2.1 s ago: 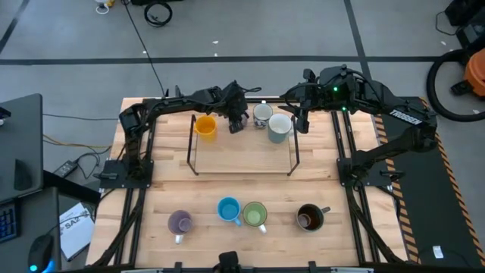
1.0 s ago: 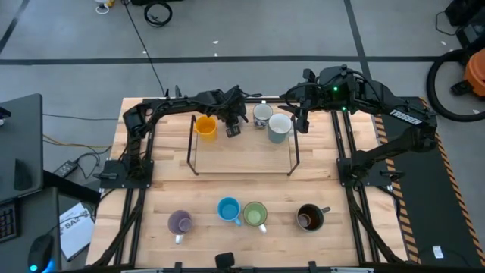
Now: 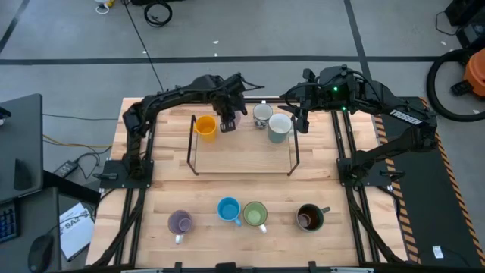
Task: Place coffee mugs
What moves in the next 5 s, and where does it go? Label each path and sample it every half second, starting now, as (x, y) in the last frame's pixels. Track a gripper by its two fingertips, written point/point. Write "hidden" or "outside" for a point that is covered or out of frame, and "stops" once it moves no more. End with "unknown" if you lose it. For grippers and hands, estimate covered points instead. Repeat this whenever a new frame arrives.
lavender ribbed mug: (233, 118) (236, 135) (234, 136) (232, 136) (230, 135) (228, 134) stops
robot's left gripper: (234, 119)/(234, 121) (235, 137)/(235, 139) (234, 139)/(234, 141) (232, 139)/(232, 141) (230, 138)/(230, 140) (228, 139)/(228, 141) (227, 138)/(227, 142) (229, 134)/(229, 141) (236, 121)/(236, 128) (252, 109)/(252, 117) (260, 104)/(261, 111)

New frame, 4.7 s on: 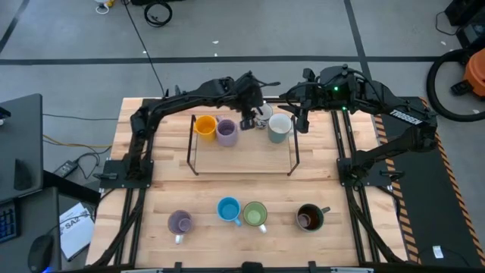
white patterned mug: (262, 116) (262, 116) (262, 116) (262, 116) (262, 116) (262, 116) (262, 116) (258, 116) (256, 115) (254, 114) (252, 110)
robot's left gripper: (256, 106)/(257, 114) (261, 107)/(262, 114) (263, 112)/(263, 119) (259, 114)/(259, 121) (260, 114)/(259, 121) (260, 115)/(259, 122) (258, 115)/(257, 122) (257, 118)/(256, 121) (255, 120)/(255, 121) (254, 119)/(254, 120) (251, 116)/(251, 117)
robot's right gripper: (277, 106)/(279, 98) (278, 107)/(279, 98) (278, 108)/(279, 99) (278, 108)/(279, 99) (277, 108)/(279, 99) (277, 108)/(279, 99) (277, 108)/(279, 99) (276, 115)/(277, 106) (284, 121)/(286, 113) (287, 125)/(291, 118) (290, 129)/(295, 122)

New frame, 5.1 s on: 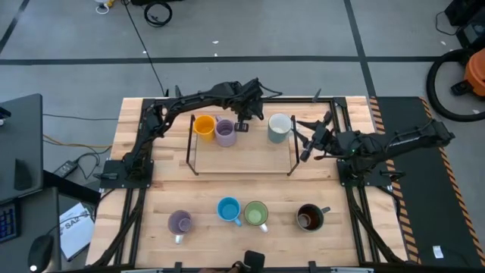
white patterned mug: (252, 108) (252, 101) (249, 107) (252, 121) (253, 128) stops
robot's left gripper: (251, 114)/(251, 115) (252, 106)/(252, 107) (249, 106)/(249, 108) (250, 123)/(250, 124) (251, 131)/(250, 132) (251, 135)/(251, 136) (252, 135)/(252, 137) (252, 138)/(251, 139) (251, 137)/(251, 141) (252, 135)/(251, 143) (253, 128)/(252, 137)

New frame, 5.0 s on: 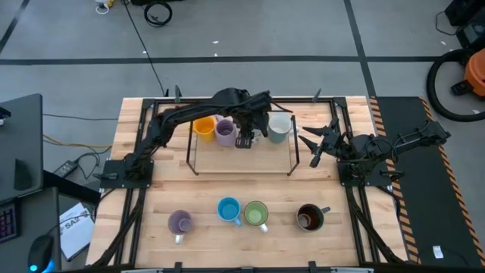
robot's left gripper: (253, 128)/(252, 137) (252, 137)/(250, 146) (242, 153)/(241, 162) (235, 157)/(235, 166) (228, 161)/(228, 171) (229, 173)/(228, 183) (227, 172)/(226, 182) (227, 168)/(227, 178) stops
robot's right gripper: (299, 135)/(303, 128) (299, 135)/(302, 128) (296, 140)/(299, 133) (286, 146)/(288, 138) (276, 151)/(277, 143) (276, 172)/(276, 164) (286, 193)/(285, 186) (302, 203)/(300, 195) (304, 209)/(303, 201) stops

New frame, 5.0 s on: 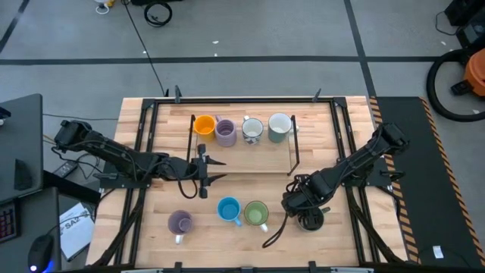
dark gray mug with brown interior: (310, 218) (310, 218) (309, 216) (303, 206) (289, 185) (275, 168) (273, 159) (278, 155) (282, 153) stops
robot's right gripper: (303, 212)/(302, 204) (304, 212)/(302, 205) (303, 210)/(302, 208) (300, 197)/(299, 196) (286, 170)/(286, 169) (271, 155)/(270, 153) (265, 147)/(265, 146) (275, 147)/(274, 146) (278, 145)/(278, 143) stops

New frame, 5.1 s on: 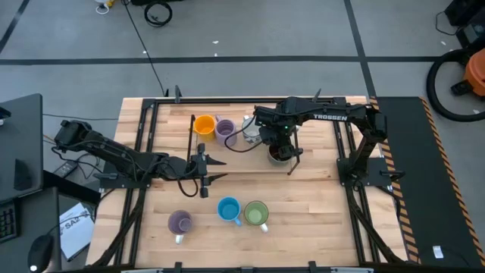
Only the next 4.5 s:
green mug with white handle: (255, 215) (255, 215) (255, 215) (255, 215) (255, 215) (255, 215) (255, 215) (255, 213) (255, 210) (251, 191)
robot's right gripper: (278, 143)/(277, 139) (269, 139)/(268, 135) (261, 158)/(261, 155) (259, 186)/(259, 181) (255, 204)/(255, 198) (254, 204)/(253, 197) (255, 207)/(253, 198) (258, 207)/(257, 199) (256, 203)/(256, 202) (250, 182)/(250, 181)

